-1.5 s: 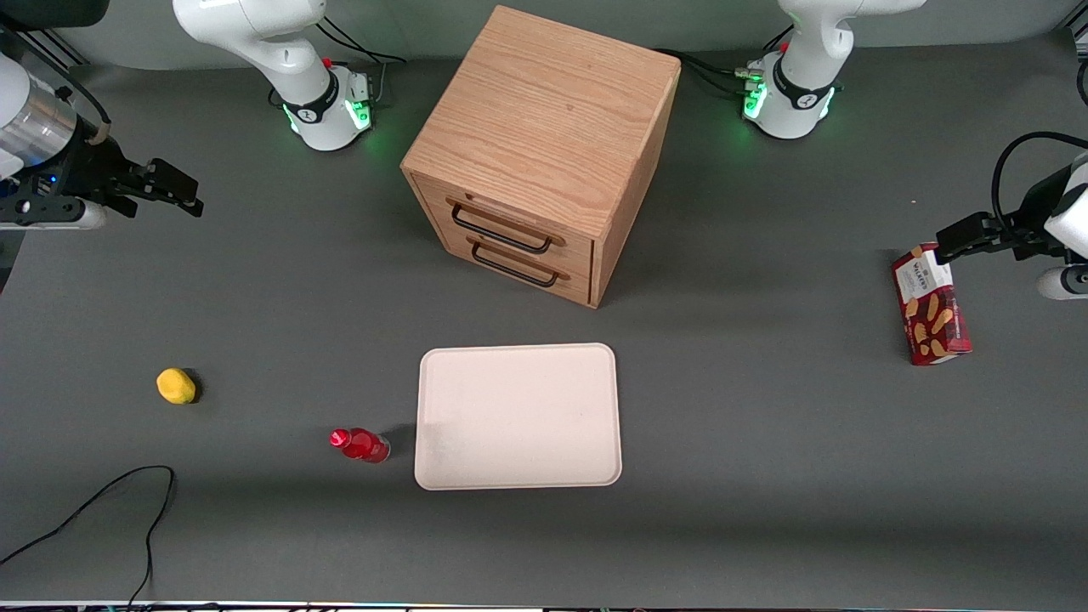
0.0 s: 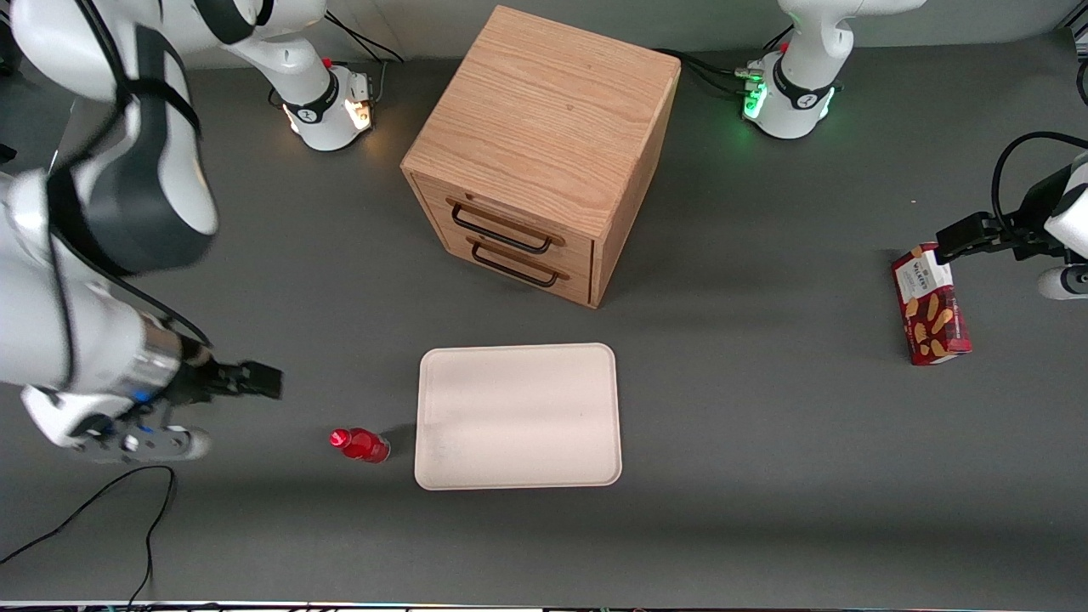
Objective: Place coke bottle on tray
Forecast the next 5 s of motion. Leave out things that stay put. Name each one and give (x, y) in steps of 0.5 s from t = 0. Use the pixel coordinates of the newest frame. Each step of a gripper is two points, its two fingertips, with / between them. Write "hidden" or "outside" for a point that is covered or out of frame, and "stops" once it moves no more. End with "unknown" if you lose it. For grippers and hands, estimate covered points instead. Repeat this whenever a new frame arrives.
red coke bottle: (360, 445) (360, 445) (360, 445) (360, 445) (360, 445) (360, 445) (360, 446) (354, 444) (327, 422) (348, 405) (412, 431)
gripper: (214, 394)/(278, 392) (274, 430)/(330, 430) (300, 445)/(355, 443) (312, 450)/(364, 448) (319, 446)/(370, 444) (323, 442)/(363, 440) (334, 443)/(356, 442) (329, 444)/(347, 443) (296, 420)/(317, 418) (312, 397)/(333, 393) (382, 424)/(403, 420)

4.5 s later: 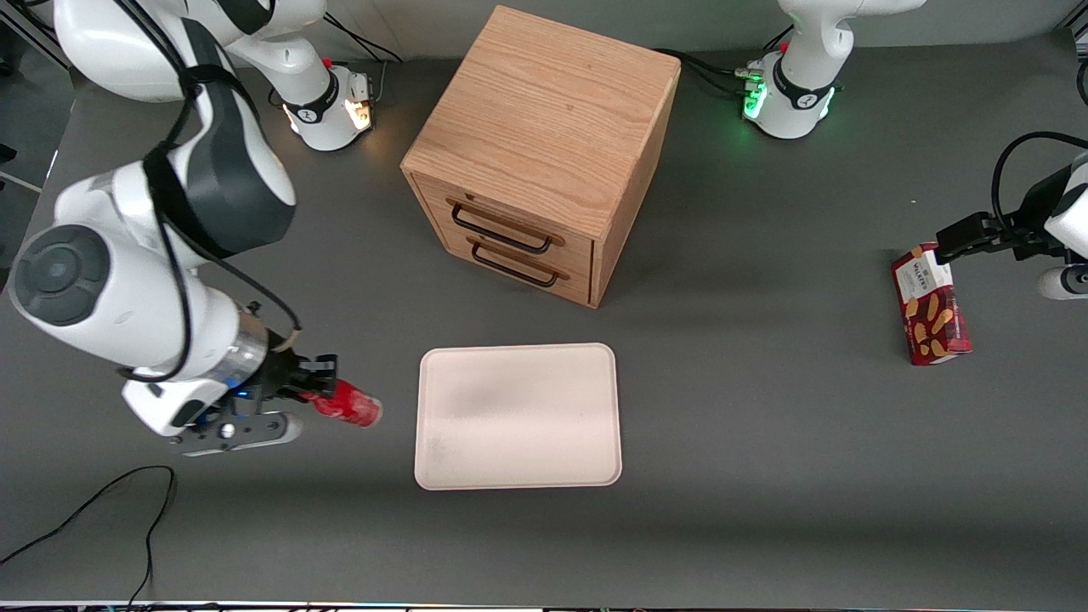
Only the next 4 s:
red coke bottle: (343, 403) (407, 429) (425, 444) (430, 449) stops
gripper: (307, 396)/(328, 393) (380, 423)/(400, 418) (400, 438)/(418, 433) (405, 444)/(424, 439) (409, 445)/(427, 441) (397, 454)/(436, 445) (328, 455)/(386, 447) (221, 347)/(280, 348) (155, 220)/(213, 221)

